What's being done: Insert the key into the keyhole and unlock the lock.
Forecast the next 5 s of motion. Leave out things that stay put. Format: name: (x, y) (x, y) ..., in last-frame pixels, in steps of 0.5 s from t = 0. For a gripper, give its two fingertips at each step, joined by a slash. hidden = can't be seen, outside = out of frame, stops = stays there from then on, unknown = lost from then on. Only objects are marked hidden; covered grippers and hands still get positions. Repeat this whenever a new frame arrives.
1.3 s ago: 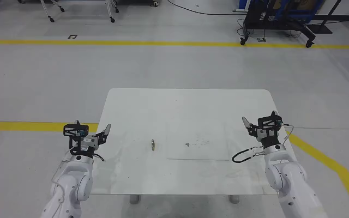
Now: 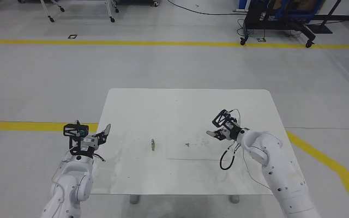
small metal key: (188, 145) hidden hidden hidden hidden hidden (187, 131) (191, 128) (185, 126) (179, 124) (173, 122)
robot's left gripper: (78, 121)/(114, 125) (78, 121)/(114, 125) (78, 121)/(114, 125) (78, 121)/(114, 125) (78, 121)/(114, 125) (78, 121)/(114, 125) (78, 121)/(114, 125) (79, 121)/(114, 125) (120, 119)/(145, 135) (149, 122)/(156, 139) (162, 122)/(154, 130)
robot's right gripper: (206, 134)/(225, 113) (197, 147)/(205, 120) (191, 151)/(192, 133) (187, 151)/(187, 139) (187, 146)/(187, 145) (185, 142)/(185, 142) (191, 128)/(191, 128) (191, 129)/(191, 128) (186, 126)/(186, 125) (175, 125)/(175, 125) (173, 119)/(173, 119)

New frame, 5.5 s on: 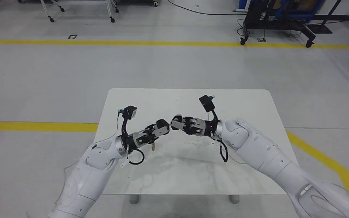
robot's right gripper: (171, 122)/(171, 122) (171, 121)/(171, 121) (170, 123)/(170, 123) (169, 125)/(169, 125) (169, 126)/(169, 126) (171, 128)/(169, 121) (174, 126)/(172, 120) (173, 124)/(173, 124) (173, 128)/(172, 123) (171, 127)/(171, 126) (169, 130)/(169, 129)

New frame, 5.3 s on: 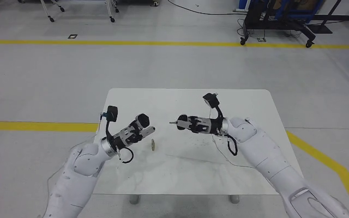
small metal key: (174, 123) (194, 106) stops
brass padlock: (153, 145) (153, 145) (153, 145) (153, 145) (153, 145) (156, 143) (156, 142) (156, 141) (156, 141) (156, 138) (158, 131)
robot's left gripper: (148, 117)/(154, 130) (135, 139)/(157, 163) (141, 140)/(161, 159) (145, 138)/(161, 151) (154, 143)/(154, 143) (158, 142)/(158, 142) (156, 140)/(156, 141) (154, 138)/(158, 142) (152, 136)/(161, 142) (155, 137)/(155, 137) (158, 128)/(158, 128)
robot's right gripper: (176, 122)/(176, 122) (196, 106)/(196, 106) stops

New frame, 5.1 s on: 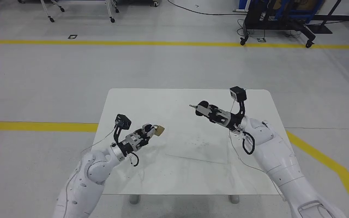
small metal key: (194, 106) (194, 106) (194, 106) (185, 104) (168, 103) (164, 107) (166, 108) (167, 110) (171, 110) (177, 110) (174, 115)
brass padlock: (158, 130) (159, 125) (160, 121) (160, 120) (162, 121) (159, 121) (158, 123) (157, 125) (158, 121) (160, 109) (165, 109)
robot's left gripper: (156, 128)/(156, 128) (154, 126)/(154, 126) (157, 120)/(157, 120) (157, 118)/(157, 118) (157, 118)/(157, 118) (156, 116)/(156, 116) (157, 116)/(157, 116) (161, 117)/(161, 117) (161, 117)/(161, 117) (162, 100)/(162, 99) (168, 101)/(168, 101)
robot's right gripper: (196, 106)/(196, 106) (196, 106)/(196, 106) (196, 106)/(196, 106) (187, 101)/(187, 101) (171, 100)/(171, 100) (165, 108)/(165, 108) (164, 115)/(164, 115) (171, 110)/(171, 110) (171, 110)/(171, 110) (181, 109)/(181, 109) (177, 115)/(177, 115)

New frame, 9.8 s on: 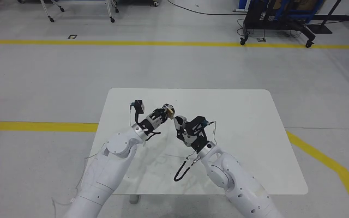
robot's right gripper: (174, 118)/(174, 118) (174, 118)/(174, 118) (172, 116)/(176, 114) (171, 125)/(185, 114) (171, 127)/(191, 111) (168, 132)/(193, 112) (169, 123)/(178, 117) (170, 122)/(176, 118) (172, 120)/(175, 118) (172, 119)/(172, 119) (178, 119)/(178, 119)

